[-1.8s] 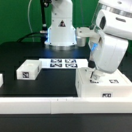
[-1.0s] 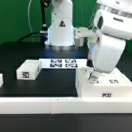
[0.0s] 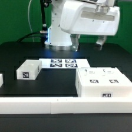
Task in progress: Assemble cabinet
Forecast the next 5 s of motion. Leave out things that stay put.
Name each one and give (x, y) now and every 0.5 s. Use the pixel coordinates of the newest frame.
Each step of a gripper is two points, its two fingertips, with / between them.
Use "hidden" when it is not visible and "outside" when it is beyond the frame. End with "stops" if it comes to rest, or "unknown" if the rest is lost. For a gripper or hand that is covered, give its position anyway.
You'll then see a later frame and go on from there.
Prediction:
white cabinet body with doors: (104, 84) (104, 84) (104, 84) (104, 84) (104, 84) (104, 84) (104, 84) (104, 84) (104, 84) (106, 82) (107, 79)
gripper: (77, 51)/(96, 50) (79, 59)/(105, 61) (77, 62)/(103, 63) (79, 71)/(104, 71) (80, 71)/(106, 72) (80, 73)/(106, 74) (80, 78)/(105, 79) (84, 80)/(109, 81) (91, 80)/(102, 81) (90, 79)/(97, 79) (96, 62)/(103, 62)

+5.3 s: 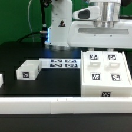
white cabinet body with doors: (107, 76) (109, 71) (107, 68) (106, 70) (109, 74) (111, 75) stops
gripper: (96, 62)/(103, 62) (99, 49)/(107, 49) (100, 48)/(107, 48) (98, 44)/(105, 45) (107, 46)/(113, 46) (111, 47)/(115, 47) (82, 37)/(109, 37) (75, 38)/(106, 40) (42, 41)/(71, 42) (35, 44)/(63, 45) (8, 49)/(35, 51)

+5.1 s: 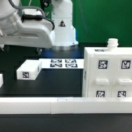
white cabinet top block: (29, 70) (29, 70) (29, 70) (29, 70) (29, 70) (29, 70) (28, 65) (27, 55) (25, 51) (23, 53) (29, 56)
gripper: (8, 50)/(35, 52) (10, 63)/(37, 62) (9, 64)/(35, 64) (9, 65)/(35, 67) (13, 69)/(36, 73) (16, 70)/(39, 74) (19, 70)/(35, 74) (16, 50)/(35, 52) (14, 48)/(34, 49) (8, 42)/(30, 44) (16, 43)/(39, 44)

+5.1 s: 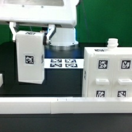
white cabinet top block: (30, 57) (23, 58) (31, 70) (37, 72) stops
gripper: (19, 42)/(42, 44) (16, 43)/(39, 46) (18, 54)/(40, 57) (27, 58)/(49, 61) (23, 58)/(53, 61) (12, 61)/(43, 61) (22, 60)/(53, 58) (15, 67)/(46, 68) (16, 67)/(47, 69) (25, 53)/(52, 55) (25, 58)/(53, 61)

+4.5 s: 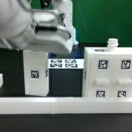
white cabinet top block: (36, 72) (36, 72) (36, 72) (36, 71) (36, 68) (40, 57) (48, 42) (57, 34) (95, 23) (109, 25) (117, 31)
gripper: (25, 53)/(52, 55) (25, 58)/(53, 61) (26, 60)/(53, 63) (25, 57)/(52, 61) (30, 57)/(48, 60) (32, 52)/(51, 54) (44, 31)/(63, 31) (46, 31)/(66, 31) (82, 29)/(104, 28) (98, 33)/(119, 32) (100, 39)/(121, 39)

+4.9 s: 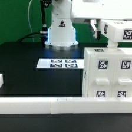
white cabinet top block: (118, 31) (115, 33) (114, 34) (116, 37) (115, 38) (114, 39) stops
gripper: (100, 38)/(121, 39) (96, 41)/(117, 42) (97, 44)/(118, 45) (97, 45)/(118, 46) (95, 45)/(117, 47) (90, 45)/(121, 47) (93, 33)/(124, 35) (90, 25)/(123, 25) (88, 22)/(123, 23) (92, 24)/(128, 22) (91, 27)/(127, 26)

